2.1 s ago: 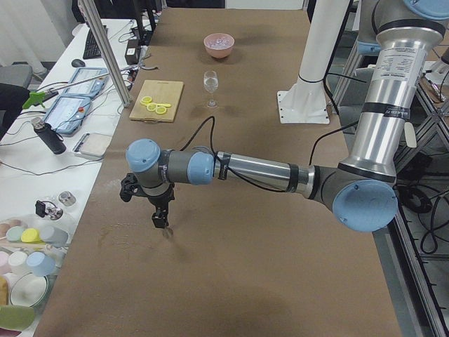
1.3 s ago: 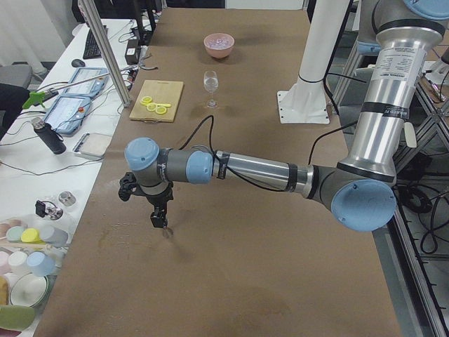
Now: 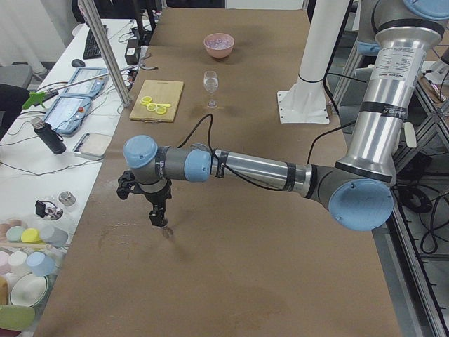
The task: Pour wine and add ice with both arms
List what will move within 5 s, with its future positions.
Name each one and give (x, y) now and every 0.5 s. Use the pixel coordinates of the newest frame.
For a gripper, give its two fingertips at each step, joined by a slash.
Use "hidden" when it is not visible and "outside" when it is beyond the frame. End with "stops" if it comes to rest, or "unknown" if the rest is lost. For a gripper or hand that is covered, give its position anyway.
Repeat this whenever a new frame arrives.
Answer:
robot's left gripper: (163, 223)/(169, 200) (163, 223)/(168, 199) (159, 237)/(165, 213) (162, 243)/(165, 220) (165, 241)/(167, 219) (167, 236)/(170, 215) (167, 239)/(171, 218) (166, 237)/(170, 218) (168, 237)/(171, 218) (168, 235)/(171, 220) (169, 238)/(172, 223)
robot's right gripper: (211, 5)/outside (211, 19)/(212, 13) (213, 31)/(211, 24) (216, 37)/(213, 31) (216, 41)/(213, 35) (220, 45)/(217, 38) (223, 47)/(220, 41) stops

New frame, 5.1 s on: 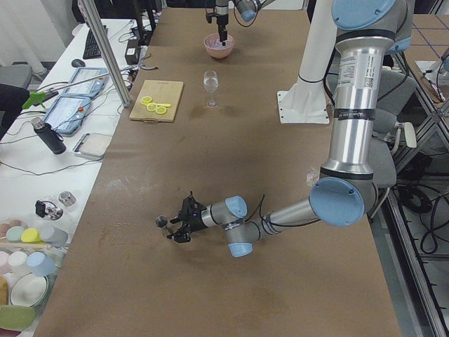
steel jigger: (164, 227) (164, 227) (164, 227) (164, 227) (164, 227) (161, 225) (155, 204) (150, 183) (145, 162) (158, 134) (172, 105)
ice cube: (224, 46) (224, 46) (224, 46) (224, 46) (224, 46) (224, 46) (223, 46) (223, 45) (222, 44) (219, 38) (215, 32)
robot's left gripper: (168, 238)/(171, 223) (166, 237)/(169, 223) (162, 235)/(164, 222) (159, 236)/(162, 224) (158, 234)/(160, 225) (157, 231)/(158, 226) (151, 221)/(152, 217) (141, 201)/(143, 197) (137, 171)/(139, 168) (153, 132)/(154, 130) (167, 101)/(168, 101)
robot's right gripper: (223, 47)/(221, 43) (222, 48)/(220, 44) (222, 49)/(220, 45) (223, 49)/(221, 45) (224, 49)/(222, 45) (224, 50)/(222, 46) (224, 51)/(222, 48) (223, 50)/(223, 49) (222, 47)/(221, 45) (220, 36)/(220, 35) (215, 31)/(215, 30)

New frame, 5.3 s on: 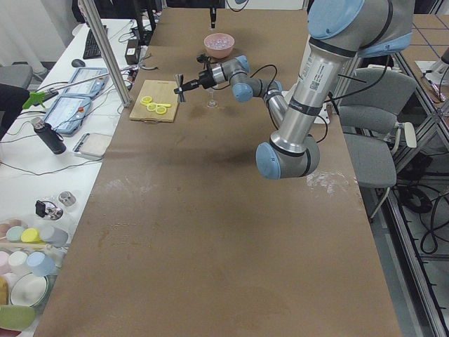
steel jigger: (180, 88) (186, 79) (192, 71) (195, 70) (198, 70) (201, 71) (204, 71) (206, 72) (207, 73) (201, 87) (194, 101)
ice cube: (213, 29) (211, 28) (210, 27) (210, 27) (210, 26) (210, 26) (210, 26) (210, 28) (210, 29) (209, 37) (206, 44)
robot's left gripper: (174, 93)/(175, 93) (181, 81)/(182, 82) (188, 74)/(189, 75) (190, 73)/(191, 74) (191, 73)/(192, 75) (194, 74)/(195, 76) (198, 74)/(199, 76) (200, 75)/(200, 77) (200, 74)/(201, 77) (203, 78)/(204, 80) (197, 95)/(198, 96)
robot's right gripper: (213, 30)/(212, 28) (211, 29)/(211, 28) (210, 28)/(210, 26) (210, 27)/(210, 26) (210, 27)/(210, 26) (209, 27)/(209, 26) (210, 27)/(210, 25) (210, 28)/(210, 27) (210, 31)/(210, 30) (209, 34)/(210, 33) (204, 42)/(205, 41)

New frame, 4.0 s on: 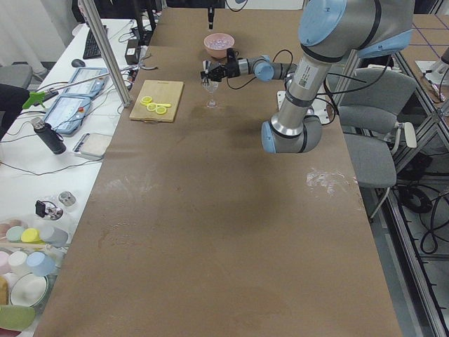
steel jigger: (207, 73) (200, 88) (194, 102) (187, 117) (181, 152) (176, 182) (171, 194) (172, 203) (173, 212) (174, 218) (176, 221)
ice cube: (210, 29) (208, 37) (206, 45) (204, 52) (204, 62) (204, 71) (207, 74) (209, 74) (210, 74) (210, 77) (210, 82)
robot's left gripper: (200, 74)/(201, 76) (203, 79)/(204, 80) (195, 97)/(196, 97) (182, 122)/(183, 121) (176, 160)/(178, 158) (172, 190)/(173, 187) (167, 199)/(169, 195) (168, 211)/(169, 207) (167, 220)/(169, 216) (169, 221)/(171, 217) (172, 226)/(173, 222)
robot's right gripper: (210, 31)/(210, 30) (209, 34)/(209, 33) (204, 42)/(205, 41) (204, 53)/(205, 51) (205, 65)/(206, 64) (203, 72)/(204, 71) (205, 75)/(207, 74) (207, 74)/(208, 73) (208, 75)/(210, 73) (208, 74)/(210, 71) (200, 61)/(202, 56)

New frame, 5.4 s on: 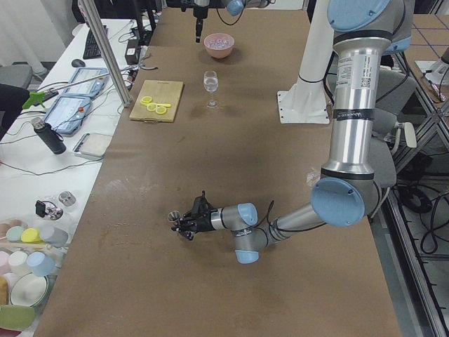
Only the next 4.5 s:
robot's left gripper: (172, 229)/(174, 225) (173, 229)/(175, 224) (179, 233)/(182, 225) (184, 237)/(190, 220) (195, 244)/(202, 224) (196, 254)/(203, 230) (186, 256)/(192, 228) (181, 252)/(185, 223) (178, 245)/(183, 218) (179, 244)/(185, 217)
robot's right gripper: (197, 43)/(197, 36) (197, 27)/(198, 20) (199, 18)/(200, 11) (202, 8)/(204, 2) (209, 5)/outside (209, 2)/outside stops

